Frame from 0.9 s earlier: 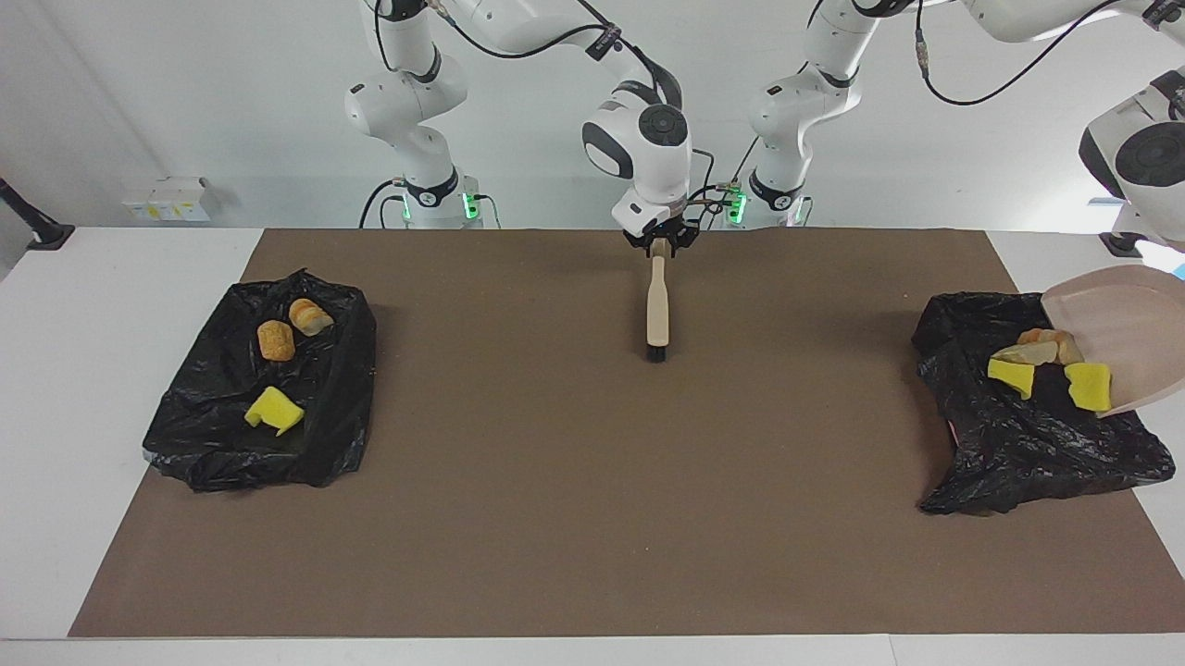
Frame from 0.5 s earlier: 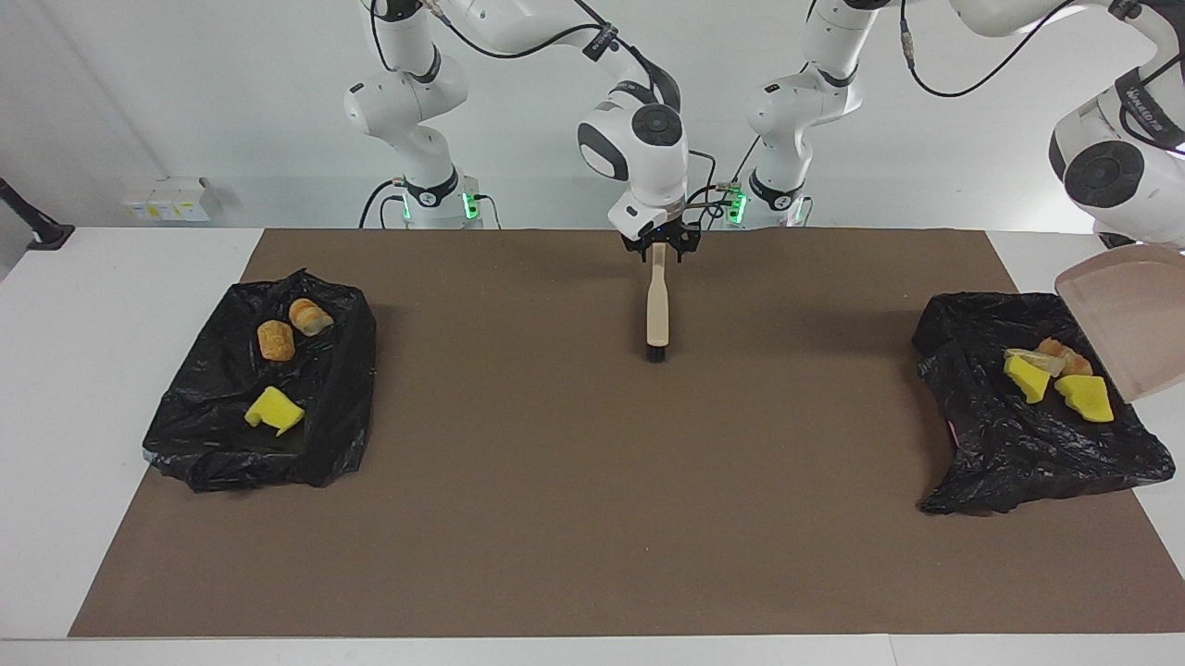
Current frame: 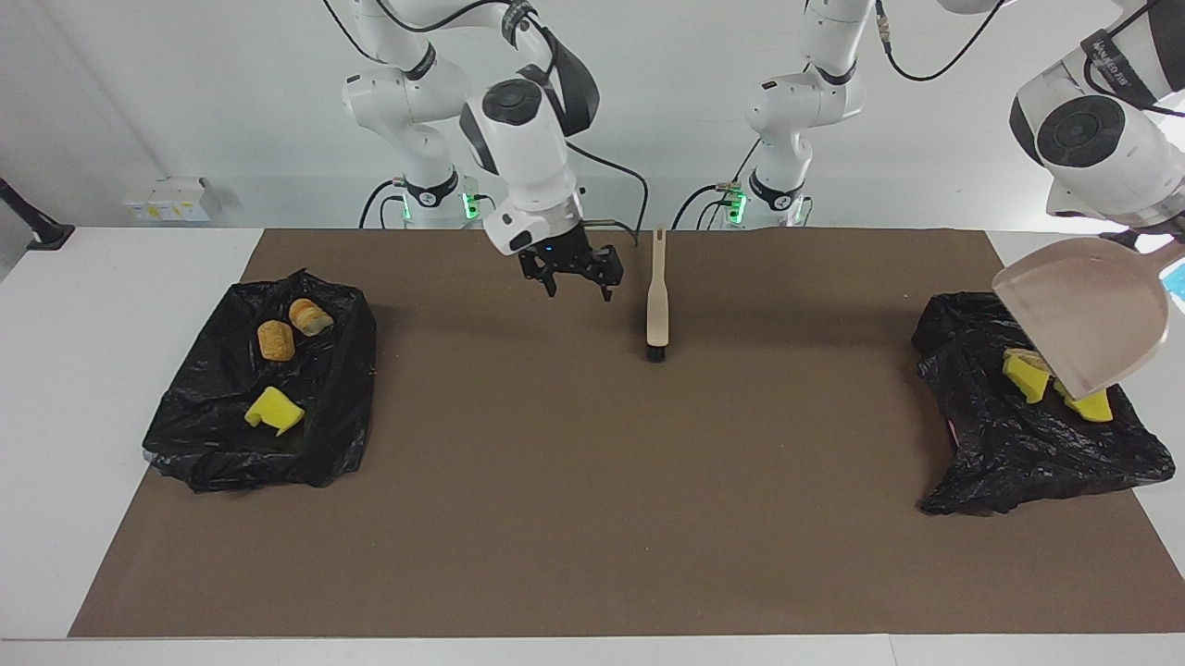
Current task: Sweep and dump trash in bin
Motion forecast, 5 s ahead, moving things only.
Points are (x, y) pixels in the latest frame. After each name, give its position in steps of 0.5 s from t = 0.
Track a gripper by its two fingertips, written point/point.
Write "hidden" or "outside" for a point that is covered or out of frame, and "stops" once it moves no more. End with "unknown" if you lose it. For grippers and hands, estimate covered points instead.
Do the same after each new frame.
beige dustpan: (1087, 309) (969, 343) (890, 359) (798, 364) (725, 390) (674, 435) (655, 456) stops
robot's left gripper: outside (1041, 260)/(1060, 271) (919, 274)/(940, 280) (801, 276)/(821, 279) (711, 305)/(729, 308) (663, 368)/(680, 370) (656, 375)/(675, 376) (665, 373)/(711, 374) (716, 374)/(773, 370) (812, 357)/(872, 349) (883, 320)/(946, 317)
robot's right gripper: (561, 293)/(612, 297) (431, 315)/(490, 311) (348, 260)/(414, 265) (320, 236)/(387, 247) (321, 237)/(388, 247) (311, 237)/(378, 248) (286, 237)/(350, 251) stops

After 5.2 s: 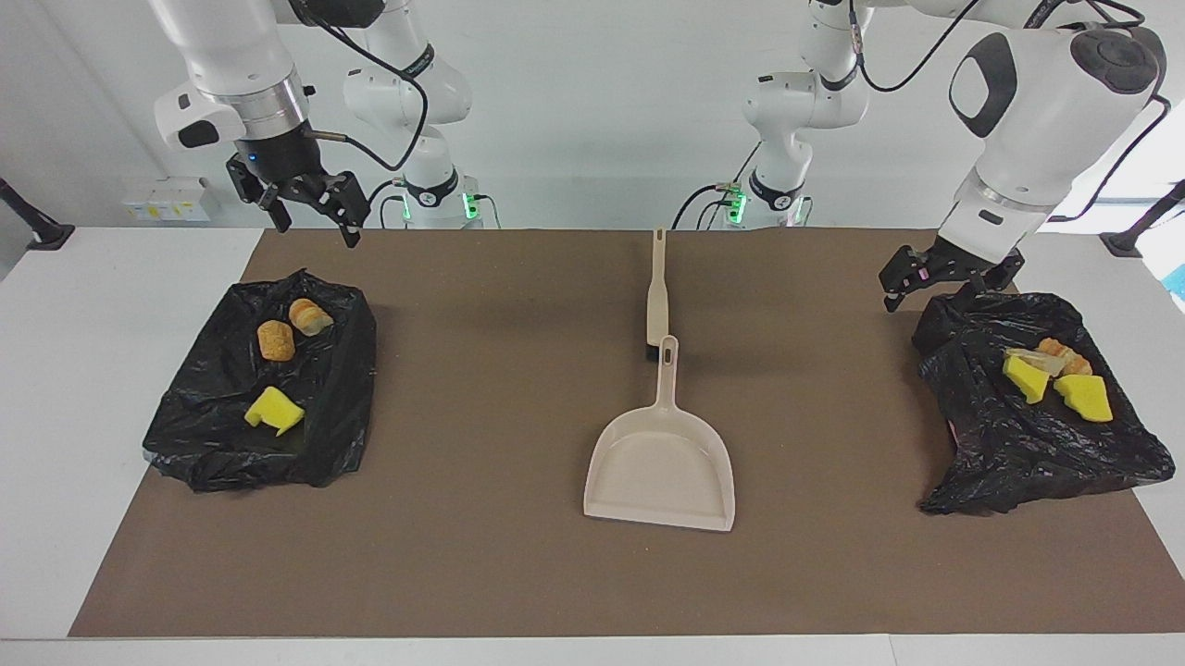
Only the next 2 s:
robot's left gripper: (892, 307)/(955, 305) (904, 259)/(968, 258) (904, 244)/(969, 244) (896, 241)/(960, 245) (895, 241)/(959, 245)

